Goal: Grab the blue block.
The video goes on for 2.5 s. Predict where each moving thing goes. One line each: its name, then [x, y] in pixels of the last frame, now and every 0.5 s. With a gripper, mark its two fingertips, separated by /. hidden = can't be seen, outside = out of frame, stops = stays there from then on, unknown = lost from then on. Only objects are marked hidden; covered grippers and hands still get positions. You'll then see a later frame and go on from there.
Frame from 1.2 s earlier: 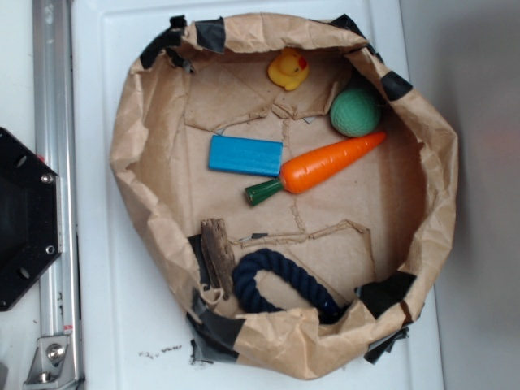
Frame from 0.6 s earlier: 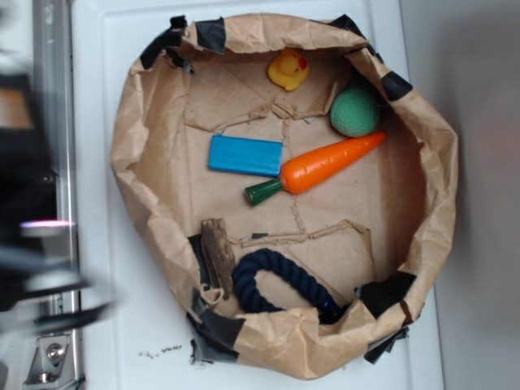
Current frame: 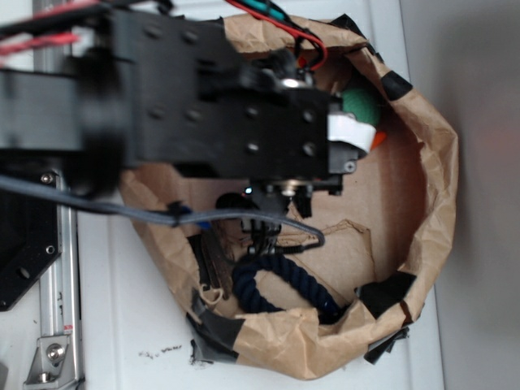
blue block: hidden hidden [247, 155] [251, 155] [244, 150] [235, 145]
orange toy carrot: [316, 167] [317, 168] [321, 170] [328, 174] stops
black robot gripper: [263, 230]/[270, 107] [237, 215]/[259, 107] [232, 200]/[255, 109] [258, 182]/[260, 125] [251, 172]/[247, 130] [242, 168]/[236, 124]

